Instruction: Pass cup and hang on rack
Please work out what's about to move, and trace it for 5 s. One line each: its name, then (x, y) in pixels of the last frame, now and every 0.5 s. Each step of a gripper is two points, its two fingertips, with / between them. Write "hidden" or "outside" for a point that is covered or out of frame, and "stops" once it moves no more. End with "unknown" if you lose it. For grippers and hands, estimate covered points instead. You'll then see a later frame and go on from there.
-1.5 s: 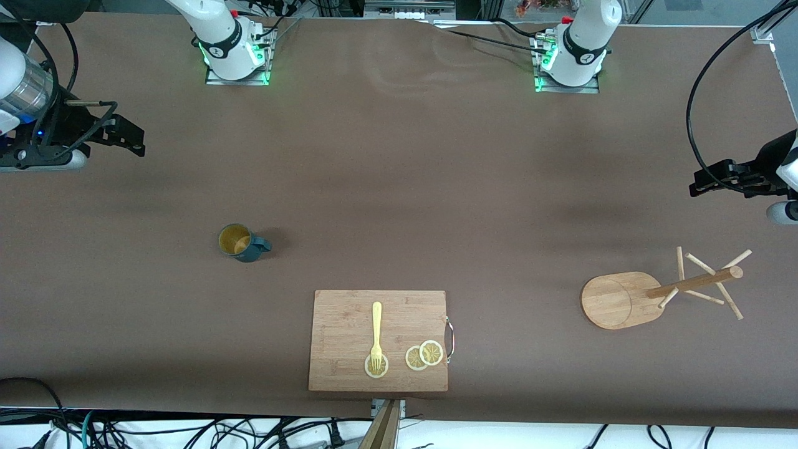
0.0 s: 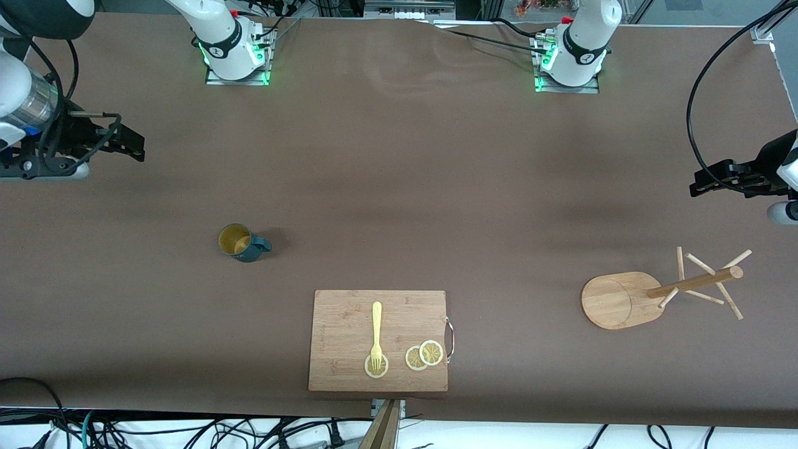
teal mug with yellow interior: (243, 243) (243, 243) (243, 243) (243, 243) (243, 243) (243, 243) (253, 242) (296, 234) (367, 212) (442, 187) (450, 187)
robot's right gripper: (91, 157)/(140, 156) (109, 172)/(155, 170) (158, 200)/(197, 199) (186, 225)/(220, 224) (202, 235)/(232, 234) (216, 238)/(232, 238) (229, 238)/(231, 238) (270, 233)/(272, 233) (355, 205)/(356, 206) (427, 182)/(429, 182) (434, 179)/(436, 180)

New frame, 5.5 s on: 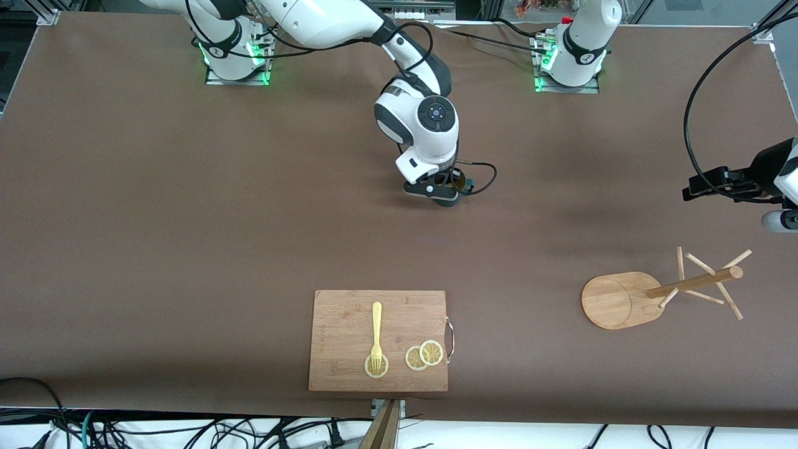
robot's left gripper: (684, 195)/(730, 196) (653, 181)/(692, 203) (626, 175)/(642, 214) (572, 182)/(574, 218) (528, 182)/(527, 215) (496, 180)/(495, 209) (479, 174)/(480, 203) (468, 170)/(470, 198) (463, 168)/(467, 197) (459, 167)/(464, 195) (458, 172)/(462, 192)
robot's right gripper: (433, 182)/(435, 182) (423, 184)/(442, 187) (375, 192)/(413, 202) (292, 205)/(334, 216) (177, 176)/(222, 182) (116, 155)/(162, 158) (111, 153)/(157, 156) (101, 155)/(150, 157) stops

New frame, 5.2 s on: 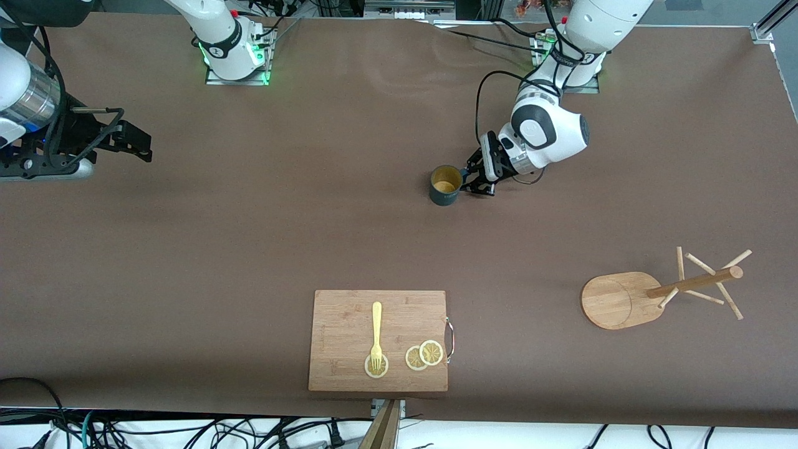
teal mug with yellow interior: (448, 185) (444, 180) (454, 192) (479, 207) (524, 219) (573, 222) (622, 225) (643, 231) (659, 238) (666, 246) (675, 252)
robot's left gripper: (458, 177)/(460, 190) (458, 181)/(459, 188) (465, 190)/(467, 197) (485, 197)/(488, 204) (520, 197)/(523, 203) (576, 193)/(579, 198) (609, 194)/(609, 198) (632, 196)/(630, 200) (645, 203)/(640, 206) (654, 211)/(648, 214) (664, 219)/(657, 221)

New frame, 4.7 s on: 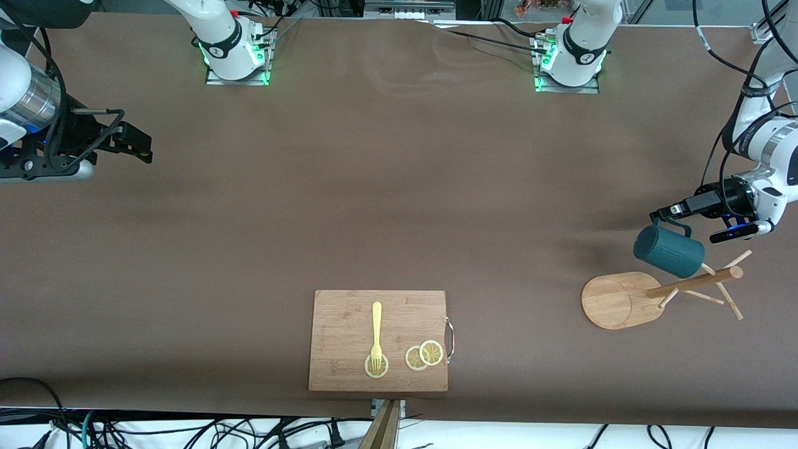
teal mug with yellow interior: (670, 249) (678, 253) (682, 255) (682, 259) stops
robot's left gripper: (658, 215)/(652, 217) (667, 220)/(660, 222) (671, 221)/(664, 223) (670, 221)/(659, 225) (691, 218)/(659, 229) (694, 200)/(666, 213) (704, 177)/(676, 192) (722, 156)/(701, 170) (712, 152)/(712, 167) (670, 169)/(699, 185) (685, 186)/(733, 204)

